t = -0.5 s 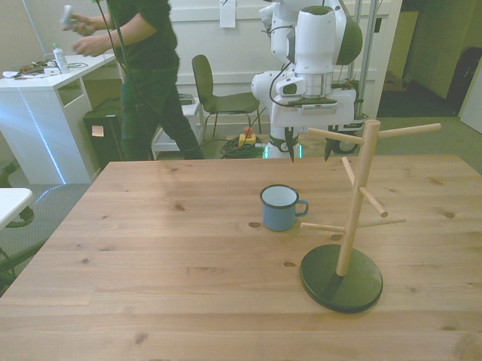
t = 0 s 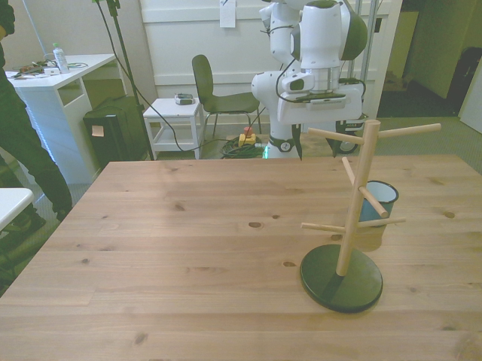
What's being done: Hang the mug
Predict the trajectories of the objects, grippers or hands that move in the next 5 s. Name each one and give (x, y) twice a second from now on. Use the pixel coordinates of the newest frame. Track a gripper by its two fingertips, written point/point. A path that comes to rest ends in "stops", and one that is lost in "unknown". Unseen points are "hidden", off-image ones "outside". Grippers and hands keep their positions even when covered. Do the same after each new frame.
blue enamel mug: (377, 204) (377, 204) (377, 204) (377, 204) (380, 205) (380, 205) (380, 205) (372, 203) (357, 188) (340, 155) (335, 143)
robot gripper: (300, 159)/(334, 157) (330, 170)/(363, 168) (360, 181)/(392, 179) (387, 193)/(418, 191) (395, 205)/(425, 203) (392, 206)/(414, 205) (388, 208)/(403, 208) (382, 208)/(391, 209) (372, 192)/(377, 193) (359, 154)/(363, 155) (353, 142)/(358, 142)

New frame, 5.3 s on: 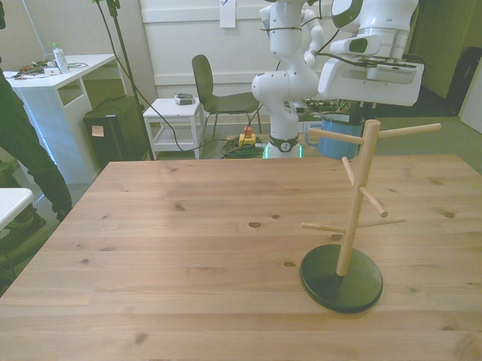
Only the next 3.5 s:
blue enamel mug: (334, 137) (372, 144) (375, 145) (366, 147) (356, 151) (364, 158) (347, 175) (329, 192)
robot gripper: (354, 135)/(359, 135) (391, 151)/(397, 152) (395, 152)/(400, 154) (385, 156)/(391, 158) (375, 162)/(380, 164) (384, 166)/(389, 168) (378, 171)/(388, 172) (373, 176)/(387, 176)

